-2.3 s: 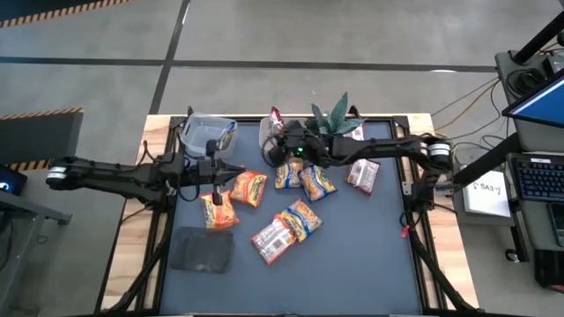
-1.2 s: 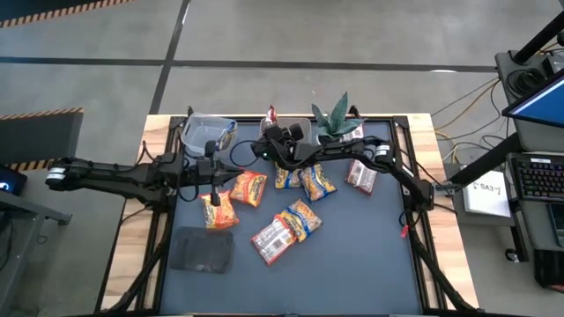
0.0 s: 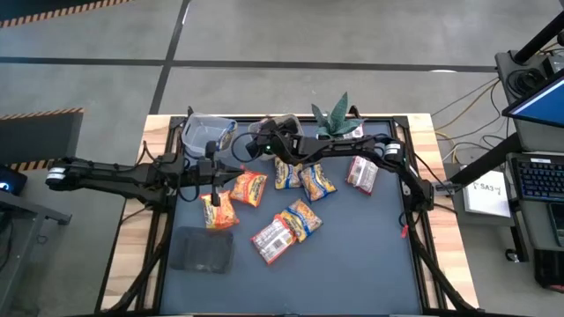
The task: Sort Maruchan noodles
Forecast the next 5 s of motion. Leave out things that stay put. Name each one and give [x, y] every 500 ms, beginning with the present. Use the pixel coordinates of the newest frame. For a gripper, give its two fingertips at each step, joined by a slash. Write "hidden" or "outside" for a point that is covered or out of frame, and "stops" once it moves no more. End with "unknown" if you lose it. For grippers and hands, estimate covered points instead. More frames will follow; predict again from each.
robot's left gripper: [244, 171]/[244, 171] [244, 172]/[244, 172] [246, 174]/[246, 174] [252, 179]/[252, 179] [265, 178]/[265, 178] [248, 198]/[248, 198] [222, 201]/[223, 205] [222, 192]/[224, 203] [223, 191]/[224, 199] [226, 194]/[227, 201] [227, 196]/[228, 200]
robot's right gripper: [258, 132]/[268, 126] [262, 135]/[269, 129] [280, 162]/[281, 160] [299, 175]/[299, 174] [310, 168]/[310, 167] [319, 170]/[319, 168] stops

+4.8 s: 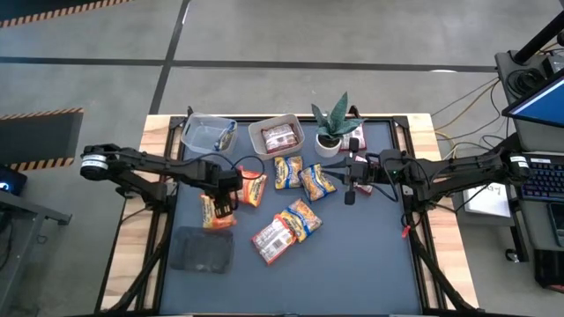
orange noodle packet: [218, 210] [224, 208] [232, 206] [232, 206] [232, 206] [234, 207] stops
red-orange noodle packet: [248, 187] [253, 185] [260, 182] stops
robot's left gripper: [225, 195]/[227, 201] [235, 196]/[235, 196] [250, 191]/[250, 191] [250, 193]/[250, 193] [242, 198]/[242, 198] [244, 200]/[244, 200] [258, 197]/[258, 197] [259, 191]/[259, 191] [275, 184]/[275, 184] [286, 176]/[286, 176] [288, 181]/[288, 181]
robot's right gripper: [321, 170]/[321, 168] [321, 170]/[321, 168] [321, 170]/[321, 168] [321, 167]/[322, 165] [322, 167]/[322, 165] [322, 167]/[322, 165] [322, 167]/[322, 165] [322, 166]/[322, 165] [321, 181]/[322, 180] [329, 179]/[329, 178] [322, 191]/[323, 190]

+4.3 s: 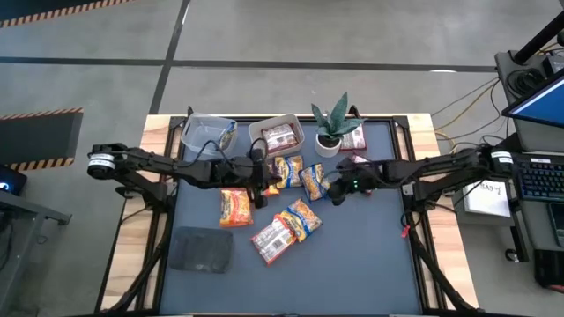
blue noodle packet: [317, 182] [319, 187] [321, 192] [323, 197] [323, 197] [324, 197] [324, 196] [324, 194] [323, 192] [321, 186] [318, 179]
robot's left gripper: [282, 179]/[282, 179] [287, 178]/[287, 178] [290, 186]/[290, 186] [299, 189]/[299, 189] [311, 193]/[311, 193] [312, 205]/[312, 205] [310, 207]/[310, 207] [308, 205]/[308, 205] stops
robot's right gripper: [330, 185]/[331, 184] [321, 182]/[322, 182] [329, 202]/[330, 201] [342, 191]/[342, 190] [335, 196]/[339, 194] [337, 207]/[347, 202] [330, 199]/[340, 196] [319, 201]/[329, 196] [317, 200]/[324, 196] [318, 197]/[322, 194] [319, 193]/[322, 189]

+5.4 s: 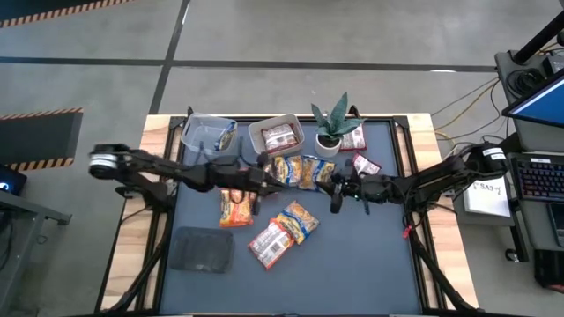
blue noodle packet: [316, 173] [305, 186] [297, 189] [291, 193] [291, 194] [291, 191] [291, 188] [291, 188] [290, 189] [288, 189] [273, 171]
robot's left gripper: [288, 188]/[288, 188] [276, 177]/[276, 180] [281, 180]/[281, 194] [286, 189]/[285, 199] [284, 197]/[281, 206] [283, 191]/[278, 208] [288, 185]/[286, 200] [293, 188]/[292, 195] [293, 190]/[292, 194] [293, 190]/[292, 194] [278, 177]/[278, 181]
robot's right gripper: [315, 181]/[317, 177] [304, 193]/[305, 187] [294, 196]/[295, 189] [292, 197]/[292, 191] [292, 199]/[292, 193] [292, 195]/[293, 189] [292, 195]/[293, 190] [292, 196]/[293, 190] [292, 196]/[293, 190] [292, 198]/[294, 187] [303, 191]/[306, 175]

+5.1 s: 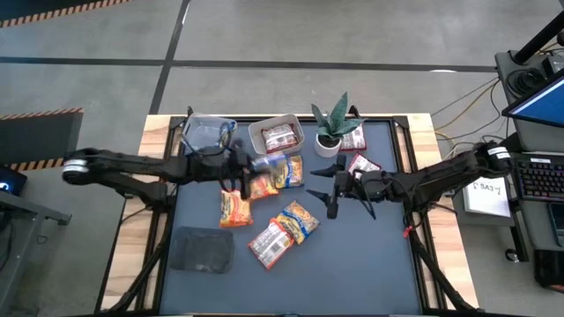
blue noodle packet: [268, 166] [216, 107] [205, 120] [206, 129] [209, 135] [212, 138] [212, 139] [213, 140] stops
robot's left gripper: [268, 164]/[269, 168] [210, 112]/[214, 114] [204, 119]/[207, 121] [211, 124]/[214, 126] [213, 130]/[215, 132] [215, 132]/[218, 134] [215, 135]/[219, 137] [215, 128]/[224, 134] [197, 122]/[201, 125] [200, 130]/[200, 131] [213, 138]/[213, 138]

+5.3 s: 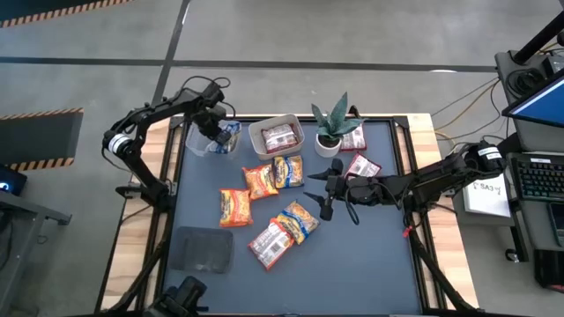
maroon noodle packet: [360, 171] [360, 171] [360, 171] [360, 171] [360, 171] [360, 171] [360, 172] [358, 176] [349, 182] [335, 192] [334, 191]
robot's left gripper: [217, 140]/[217, 140] [222, 140]/[222, 140] [219, 136]/[219, 136] [217, 141]/[217, 141] [222, 145]/[222, 145] [242, 163]/[242, 163] [258, 180]/[258, 180] [265, 183]/[265, 183] [268, 184]/[268, 184] [269, 183]/[269, 183] [274, 186]/[274, 186]
robot's right gripper: [303, 192]/[307, 178] [303, 192]/[307, 177] [303, 192]/[307, 178] [303, 192]/[307, 178] [304, 191]/[307, 179] [302, 189]/[304, 184] [324, 185]/[324, 185] [357, 173]/[357, 173] [340, 189]/[340, 189] [330, 193]/[330, 193] [360, 195]/[360, 195]

